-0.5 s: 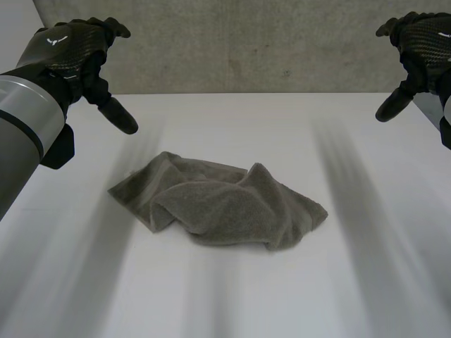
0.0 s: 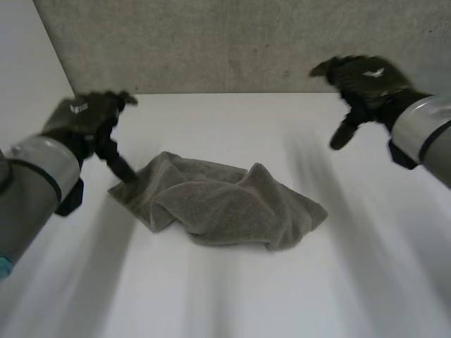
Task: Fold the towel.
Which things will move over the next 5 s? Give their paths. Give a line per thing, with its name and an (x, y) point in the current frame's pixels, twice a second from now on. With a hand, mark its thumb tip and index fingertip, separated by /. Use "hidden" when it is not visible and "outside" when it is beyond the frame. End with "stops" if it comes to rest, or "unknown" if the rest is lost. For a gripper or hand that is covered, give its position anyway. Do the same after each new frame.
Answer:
gray towel: (222, 201) (225, 203) (228, 204) (231, 206) (235, 210) (202, 127) (201, 121) (227, 180) (235, 186) stops
left robot hand: (132, 180)/(135, 103) (144, 200)/(152, 136) (155, 221)/(168, 169) (167, 242)/(185, 203) (155, 239)/(175, 197) (152, 107)/(165, 83) (152, 113)/(164, 89) (154, 231)/(171, 192) (126, 234)/(140, 197) (113, 239)/(130, 199) (120, 229)/(134, 194)
right robot hand: (335, 146)/(311, 73) (316, 160)/(290, 97) (297, 174)/(269, 120) (278, 189)/(248, 144) (261, 170)/(242, 150) (296, 92)/(280, 68) (319, 117)/(304, 90) (327, 221)/(311, 198) (343, 215)/(330, 195) (343, 218)/(328, 197) (343, 220)/(328, 199)

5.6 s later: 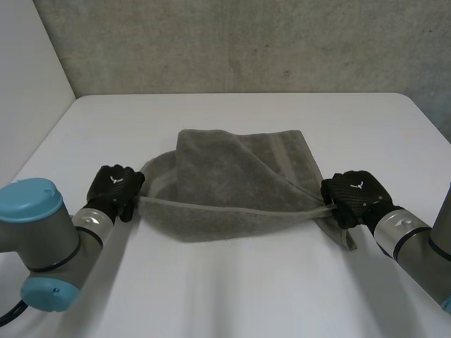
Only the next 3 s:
gray towel: (235, 187) (231, 187) (227, 187) stops
left robot hand: (127, 218)/(139, 188) (110, 210)/(119, 182) (93, 202)/(100, 177) (83, 199)/(88, 175) (83, 202)/(88, 178) (85, 205)/(90, 181) (85, 206)/(91, 182)
right robot hand: (342, 223)/(328, 202) (332, 232)/(319, 206) (322, 241)/(310, 211) (328, 250)/(310, 213) (344, 252)/(318, 208) (340, 246)/(317, 203) (340, 246)/(316, 204)

